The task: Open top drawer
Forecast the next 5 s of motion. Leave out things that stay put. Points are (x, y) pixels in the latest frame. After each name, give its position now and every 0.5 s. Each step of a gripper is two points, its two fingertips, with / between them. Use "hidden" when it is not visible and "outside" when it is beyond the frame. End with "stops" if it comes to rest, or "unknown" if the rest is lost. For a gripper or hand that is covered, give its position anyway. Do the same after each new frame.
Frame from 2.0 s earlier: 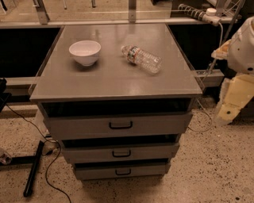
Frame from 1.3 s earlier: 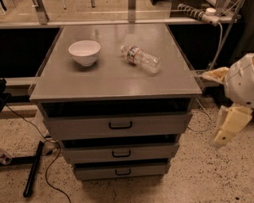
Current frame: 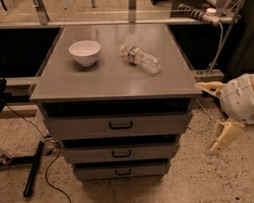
white robot gripper with yellow fingers: (196, 85)/(209, 154) (192, 87)/(203, 150) (189, 89)/(198, 147) (187, 90)/(195, 145) (191, 86)/(201, 147) (194, 82)/(206, 149) (188, 87)/(199, 151) (178, 95)/(190, 153) (169, 102)/(181, 155) (168, 103)/(177, 154) (168, 103)/(173, 153)

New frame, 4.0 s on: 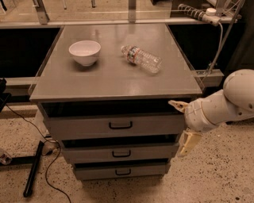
white robot gripper with yellow fingers: (169, 102)/(181, 155) (168, 103)/(177, 154) (168, 103)/(173, 153) (168, 104)/(170, 152) (167, 103)/(166, 149) (165, 103)/(163, 143) (163, 106)/(160, 133) (162, 113)/(161, 128) (162, 115)/(161, 130) stops

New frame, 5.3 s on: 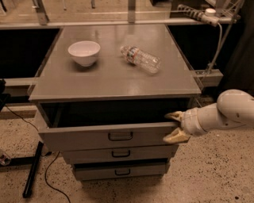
gray top drawer with black handle: (118, 129) (119, 130) (119, 132) (119, 132) (119, 132) (119, 133) (119, 135) (119, 136) stops
white robot gripper with yellow fingers: (166, 116)/(164, 140) (166, 121)/(166, 136) (167, 126)/(168, 139) (168, 125)/(168, 142) (168, 124)/(169, 145) (169, 126)/(169, 147) (169, 132)/(171, 146) (170, 133)/(172, 147) (171, 136)/(173, 150) stops

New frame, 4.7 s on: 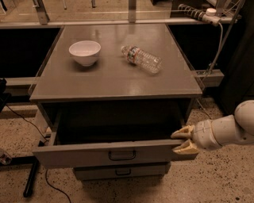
gray top drawer with black handle: (119, 137) (119, 138) (119, 138) (118, 142) (118, 144) (118, 145) (118, 146) (119, 146) (119, 147) (119, 150) (119, 150)
white robot gripper with yellow fingers: (171, 136)/(173, 150) (172, 137)/(174, 152) (173, 137)/(174, 153) (176, 145)/(178, 160) (177, 148)/(179, 164) (178, 151)/(180, 166) (179, 152)/(181, 168) (179, 151)/(181, 167) (181, 155)/(183, 170) (182, 158)/(185, 174) (183, 159)/(186, 175)

